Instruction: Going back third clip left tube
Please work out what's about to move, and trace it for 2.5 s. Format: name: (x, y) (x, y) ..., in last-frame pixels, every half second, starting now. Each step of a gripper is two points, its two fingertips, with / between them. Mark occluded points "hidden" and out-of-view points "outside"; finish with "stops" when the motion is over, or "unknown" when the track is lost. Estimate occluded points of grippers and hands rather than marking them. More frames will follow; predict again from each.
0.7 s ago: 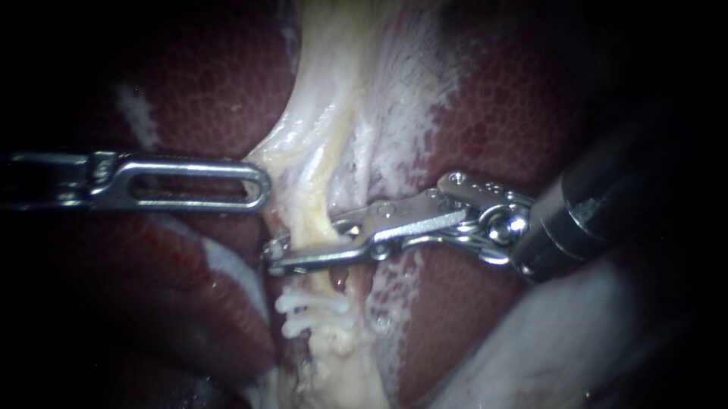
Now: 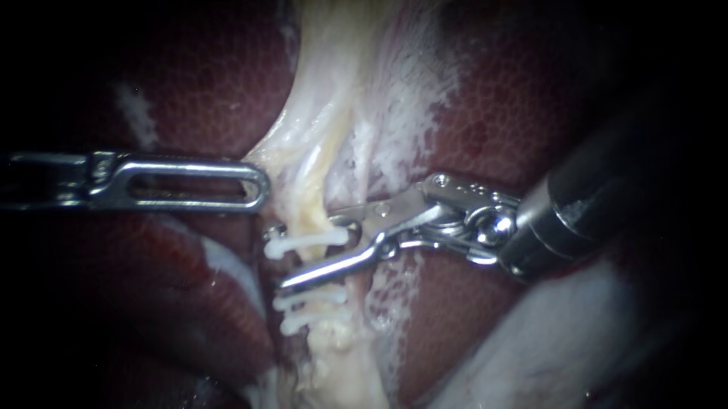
white surgical clip: (306, 241) (308, 240) (309, 239) (311, 243) (313, 243) (322, 242)
right gripper: (279, 287)/(270, 233) (302, 284)/(296, 220) (325, 281)/(322, 207) (402, 274)/(386, 198) (454, 258)/(438, 179) (463, 255)/(446, 175)

